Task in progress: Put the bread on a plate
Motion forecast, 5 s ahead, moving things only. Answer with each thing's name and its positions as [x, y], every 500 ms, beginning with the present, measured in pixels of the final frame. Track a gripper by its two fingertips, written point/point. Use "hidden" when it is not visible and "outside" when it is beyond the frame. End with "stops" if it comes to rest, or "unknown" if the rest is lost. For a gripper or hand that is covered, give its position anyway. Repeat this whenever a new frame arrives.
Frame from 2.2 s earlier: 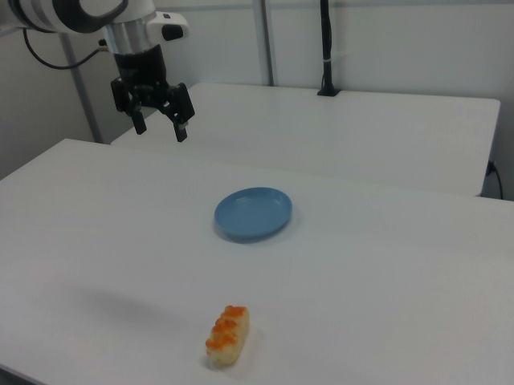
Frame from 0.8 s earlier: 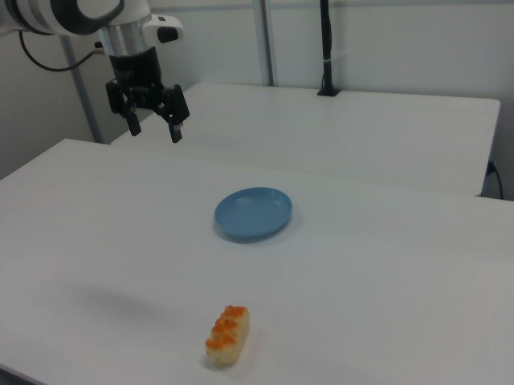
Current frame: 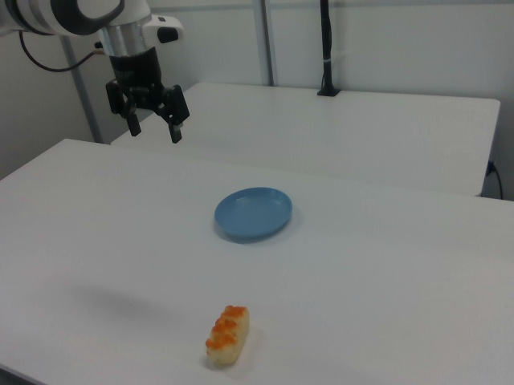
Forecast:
orange-topped bread roll: [228, 335] [228, 335] [228, 335] [228, 335] [228, 335] [228, 335] [228, 335] [228, 336] [227, 336] [228, 323] [232, 274]
gripper: [176, 141]/[138, 135] [170, 148]/[133, 142] [160, 182]/[120, 175] [178, 242]/[138, 234] [227, 288]/[181, 283] [247, 314]/[202, 310] [249, 327]/[204, 322] [250, 327]/[207, 323] [248, 332]/[211, 329] [236, 332]/[224, 331] [240, 280]/[228, 278]

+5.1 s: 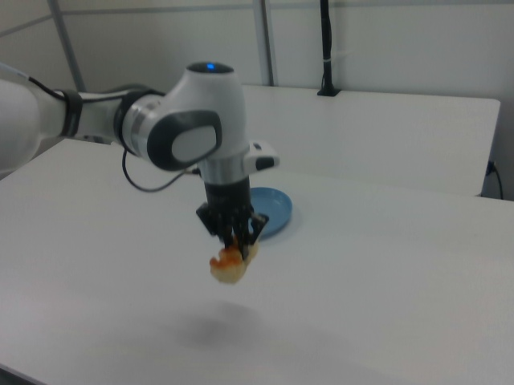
orange-topped bread roll: [234, 259] [245, 219] [255, 182] [248, 187] [244, 192] [244, 197] [247, 203] [249, 205] [251, 207] stops
gripper: [244, 258]/[232, 256] [258, 203]/[248, 200] [264, 180]/[254, 177] [253, 177]/[245, 174] [251, 194]/[244, 190] [249, 197]/[242, 194] [254, 203]/[245, 198] [261, 206]/[242, 198] [257, 183]/[237, 175] [228, 143]/[202, 135] [194, 124]/[161, 118]

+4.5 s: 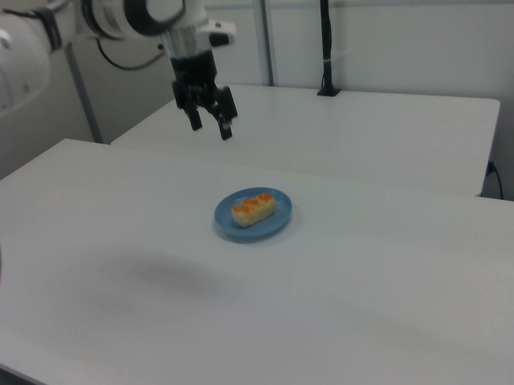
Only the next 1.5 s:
gripper: [227, 140]/[199, 131] [193, 125]/[160, 119] [212, 136]/[176, 132] [208, 137]/[172, 133]

